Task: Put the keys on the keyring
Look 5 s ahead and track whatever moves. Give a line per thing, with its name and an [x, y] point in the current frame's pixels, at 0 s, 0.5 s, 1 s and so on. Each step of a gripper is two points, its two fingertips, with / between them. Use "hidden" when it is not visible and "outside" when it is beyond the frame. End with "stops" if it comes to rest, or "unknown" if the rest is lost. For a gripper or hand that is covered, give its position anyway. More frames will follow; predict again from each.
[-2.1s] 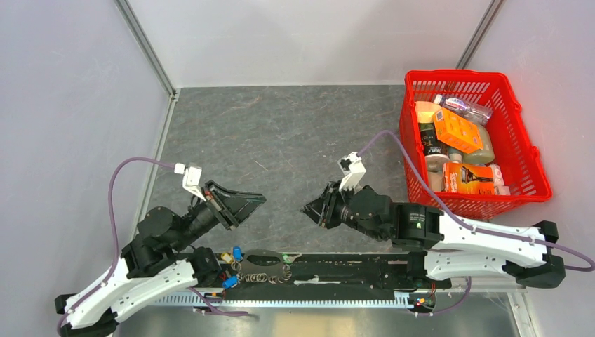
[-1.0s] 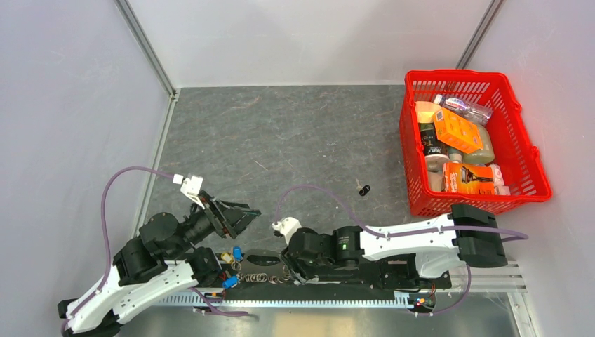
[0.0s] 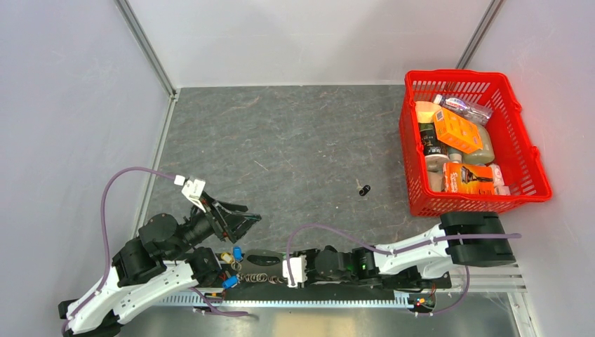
metal keyring holder with coloured key tags: [258, 266] [258, 266] [258, 266] [258, 266] [258, 266] [258, 266] [259, 265] [265, 265] [280, 262] [286, 262] [285, 262]
robot's left gripper: [248, 207]/[260, 214] [251, 207]/[263, 215] [252, 206]/[264, 215] [252, 206]/[265, 215] [252, 206]/[265, 215] [252, 206]/[265, 215] [253, 206]/[266, 215] [271, 212]/[280, 225] [279, 222]/[277, 245] [284, 224]/[278, 248] [282, 230]/[277, 246]
robot's right gripper: [292, 271]/[291, 257] [296, 279]/[294, 266] [293, 279]/[291, 267] [290, 277]/[289, 269] [290, 274]/[289, 270] [289, 273]/[289, 273] [288, 271]/[288, 271] [285, 261]/[285, 261] [288, 250]/[288, 250] stops

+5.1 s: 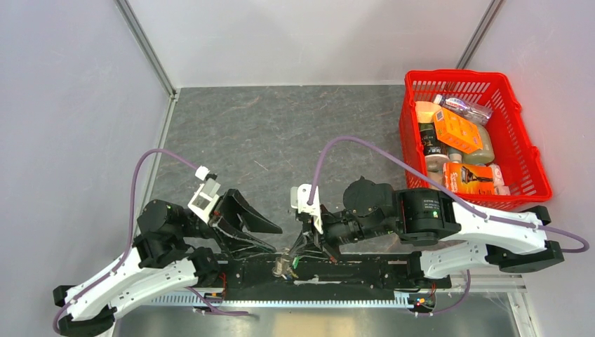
metal keyring holder with coloured key tags: [284, 263] [278, 256] [276, 253] [274, 251] [271, 253] [272, 253] [272, 254] [273, 255] [280, 255] [285, 253] [288, 255]
robot's left gripper: [282, 230]/[277, 247] [281, 232]/[274, 248] [277, 229]/[270, 246] [277, 231]/[272, 243] [273, 233]/[269, 241] [273, 233]/[270, 239] [272, 235]/[272, 235] [272, 236]/[272, 236] [274, 238]/[274, 238] [284, 237]/[284, 237] [285, 240]/[285, 240]
robot's right gripper: [290, 252]/[290, 252] [289, 241]/[289, 241] [280, 241]/[280, 241] [276, 237]/[276, 237] [277, 238]/[277, 238] [276, 237]/[276, 237] [276, 239]/[276, 239] [276, 239]/[276, 239] [283, 242]/[283, 238] [292, 243]/[291, 234] [285, 230]/[286, 222]

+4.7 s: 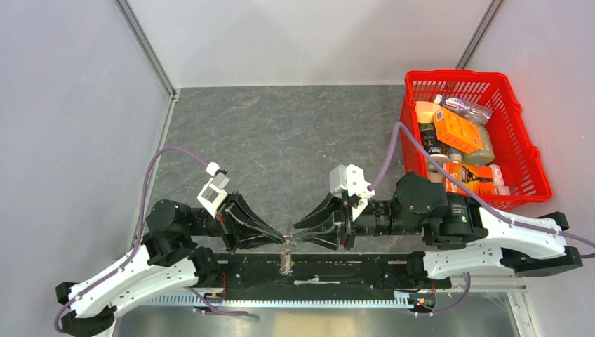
metal keyring holder with coloured key tags: [287, 251] [288, 257] [289, 258] [287, 258] [288, 258] [291, 261] [290, 256] [287, 249] [284, 241] [282, 238] [280, 237]
robot's left gripper: [284, 237]/[284, 237] [284, 241]/[284, 241] [284, 243]/[284, 243] [283, 243]/[283, 243] [283, 243]/[283, 243] [285, 240]/[280, 250] [282, 232]/[277, 243] [281, 223]/[278, 231] [277, 222]/[274, 230] [276, 220]/[273, 226] [276, 219]/[274, 224]
robot's right gripper: [292, 234]/[293, 225] [283, 230]/[285, 222] [286, 236]/[287, 228] [285, 243]/[286, 235] [283, 240]/[283, 240] [287, 242]/[287, 242] [297, 239]/[297, 239] [289, 231]/[289, 231] [284, 218]/[284, 218] [281, 216]/[281, 216] [280, 216]/[280, 216]

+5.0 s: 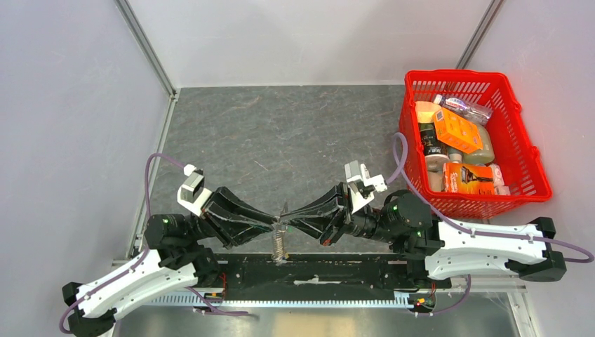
metal keyring holder with coloured key tags: [280, 236] [280, 238] [280, 237] [282, 237] [285, 241] [280, 246] stops
robot's left gripper: [276, 219]/[274, 224] [276, 219]/[274, 223] [275, 221]/[275, 221] [280, 221]/[280, 221] [281, 225]/[281, 225] [273, 230]/[273, 230] [269, 234]/[269, 234] stops
robot's right gripper: [280, 216]/[280, 216] [279, 218]/[279, 218] [278, 220]/[278, 220] [287, 222]/[287, 219] [299, 218]/[301, 209] [331, 192]/[344, 187] [354, 194]/[363, 196] [357, 195]/[366, 197] [362, 191]/[370, 194] [361, 188]/[365, 189] [361, 190]/[363, 191]

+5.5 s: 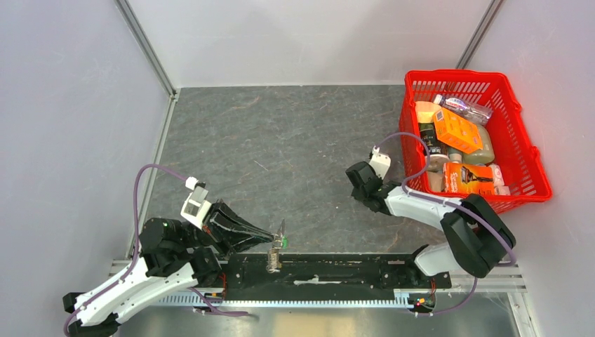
metal keyring holder with coloured key tags: [276, 249] [278, 249] [285, 247] [289, 241] [291, 234] [294, 251] [293, 267] [295, 271] [297, 274] [297, 273] [292, 263]
black-headed key: hidden [355, 190] [343, 196] [334, 203] [327, 208] [318, 227] [310, 243] [308, 248] [305, 253] [301, 254] [305, 244]
robot's left gripper: [273, 236]/[273, 236] [274, 236]/[274, 236] [279, 233]/[279, 233] [284, 231]/[284, 231] [287, 223]/[287, 223] [291, 236]/[291, 236] [291, 252]/[291, 252] [292, 259]/[292, 259] [294, 259]/[294, 259] [296, 257]/[296, 257] [287, 249]/[287, 249]
robot's right gripper: [360, 190]/[360, 190] [359, 185]/[359, 185] [345, 183]/[345, 183] [337, 198]/[337, 198] [327, 201]/[327, 201] [313, 218]/[313, 218] [309, 234]/[309, 234] [304, 239]/[304, 239] [303, 244]/[303, 244] [297, 246]/[297, 246] [309, 236]/[309, 236]

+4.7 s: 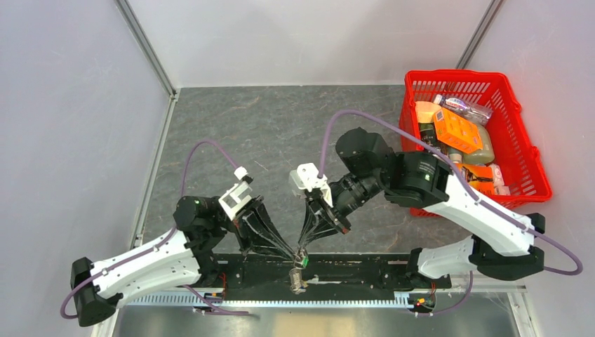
metal keyring holder with coloured key tags: [298, 273] [289, 257] [289, 245] [290, 233] [291, 231] [288, 229] stops
black-headed key: [300, 254] [307, 239] [302, 231] [296, 223] [292, 220] [291, 217] stops
robot's left gripper: [294, 256]/[294, 256] [285, 240]/[285, 240] [288, 218]/[288, 218] [284, 212]/[284, 212] stops
robot's right gripper: [300, 243]/[300, 243] [307, 230]/[307, 230] [293, 216]/[293, 216] [288, 211]/[288, 211] [293, 209]/[293, 209] [287, 205]/[287, 205] stops

